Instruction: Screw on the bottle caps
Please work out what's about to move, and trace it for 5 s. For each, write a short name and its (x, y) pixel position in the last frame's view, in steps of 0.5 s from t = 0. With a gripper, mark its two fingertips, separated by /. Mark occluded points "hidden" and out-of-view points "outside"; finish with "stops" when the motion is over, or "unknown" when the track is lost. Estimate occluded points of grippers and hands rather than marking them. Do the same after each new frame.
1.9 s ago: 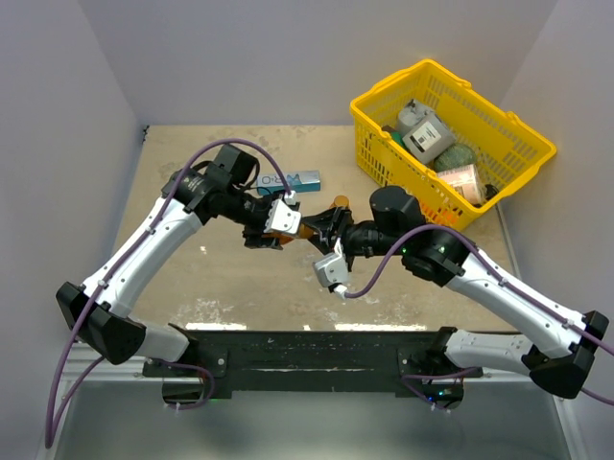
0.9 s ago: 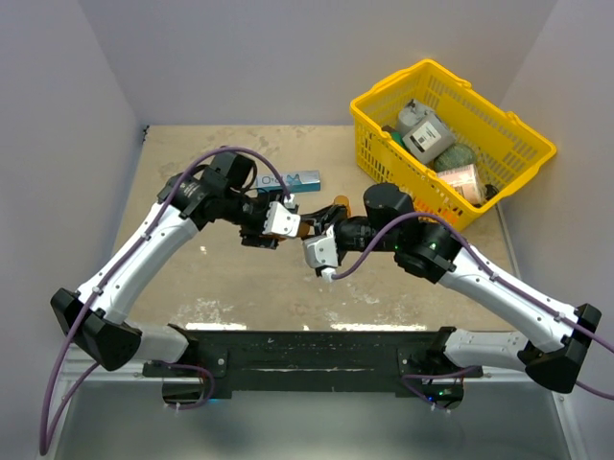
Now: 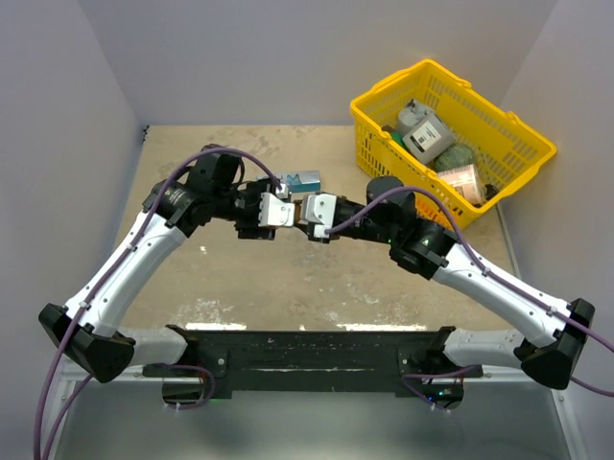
orange bottle with gold cap: (283, 215) (282, 205) hidden hidden hidden (290, 191) (293, 202) (294, 199) (294, 194) (294, 189) (290, 176)
robot's left gripper: (279, 202)/(277, 231) (274, 190)/(273, 220) (268, 178)/(270, 208) (269, 180)/(271, 210) (264, 181)/(267, 211) (281, 182)/(284, 213) (285, 191)/(287, 221) (285, 189)/(289, 219) (290, 193)/(293, 222) (285, 178)/(292, 208) (280, 164)/(289, 193)
robot's right gripper: (290, 222)/(292, 205) (283, 211)/(288, 196) (281, 194)/(289, 183) (286, 193)/(295, 184) (286, 196)/(293, 191) (290, 209)/(290, 209) (300, 207)/(300, 207) (298, 207)/(298, 207) (301, 212)/(301, 212) (304, 219)/(304, 219) (312, 230)/(312, 229)

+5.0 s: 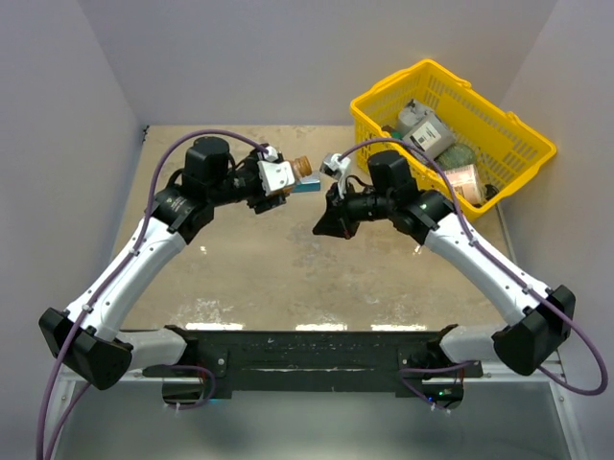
orange bottle with gold cap: (290, 175) (297, 184) (299, 200) (298, 200) (297, 200) (288, 187) (276, 189) (285, 200) (308, 217) stops
robot's left gripper: (279, 164)/(289, 192) (291, 173)/(293, 203) (298, 190)/(295, 221) (300, 191)/(296, 222) (300, 191)/(296, 221) (284, 174)/(285, 205) (271, 172)/(276, 197) (278, 182)/(279, 206) (306, 201)/(305, 232) (314, 202)/(310, 232) (314, 206)/(309, 236)
robot's right gripper: (314, 229)/(314, 229) (352, 225)/(355, 182) (338, 217)/(335, 180) (321, 220)/(314, 192) (316, 207)/(313, 192) (299, 195)/(299, 177) (289, 193)/(290, 182) (303, 152)/(305, 138) (356, 219)/(355, 186) (343, 228)/(335, 199) (334, 220)/(327, 201)

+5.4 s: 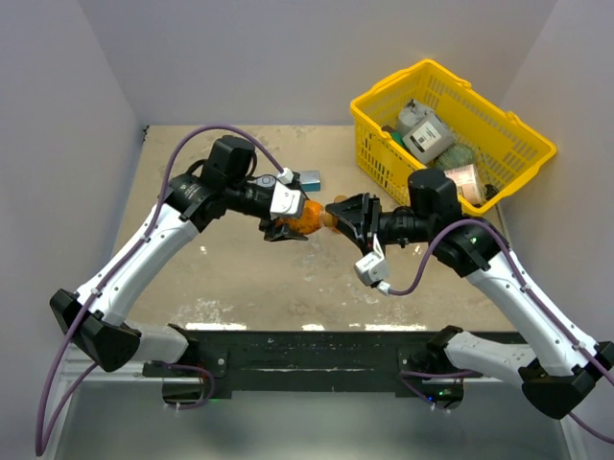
orange bottle with gold cap: (308, 217) (301, 206) (292, 187) (286, 178) (287, 178) (296, 184) (318, 211) (336, 237) (340, 247) (341, 253) (341, 253)
robot's left gripper: (314, 207)/(309, 237) (299, 192)/(300, 223) (289, 176)/(296, 205) (275, 169)/(290, 196) (282, 168)/(297, 195) (281, 164)/(300, 201) (250, 191)/(274, 224) stops
robot's right gripper: (331, 222)/(326, 210) (313, 212)/(314, 194) (293, 201)/(295, 191) (305, 183)/(316, 160) (296, 175)/(306, 157) (298, 174)/(301, 165) (337, 235)/(341, 222) (341, 247)/(344, 233) (338, 247)/(342, 234) (336, 252)/(343, 233) (331, 237)/(342, 205)

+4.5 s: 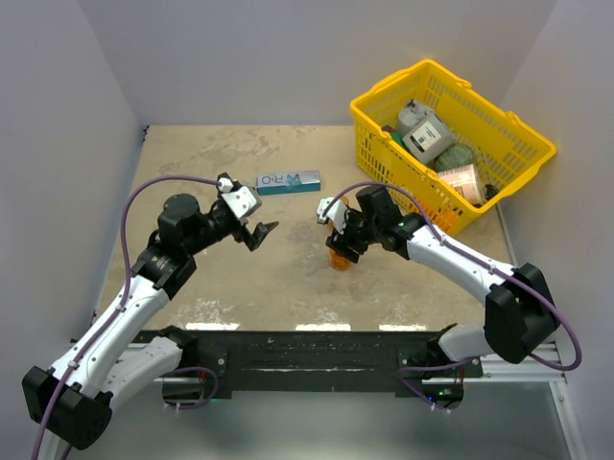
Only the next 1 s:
robot's right gripper: (336, 253)/(343, 232) (330, 232)/(343, 199) (357, 203)/(388, 179)

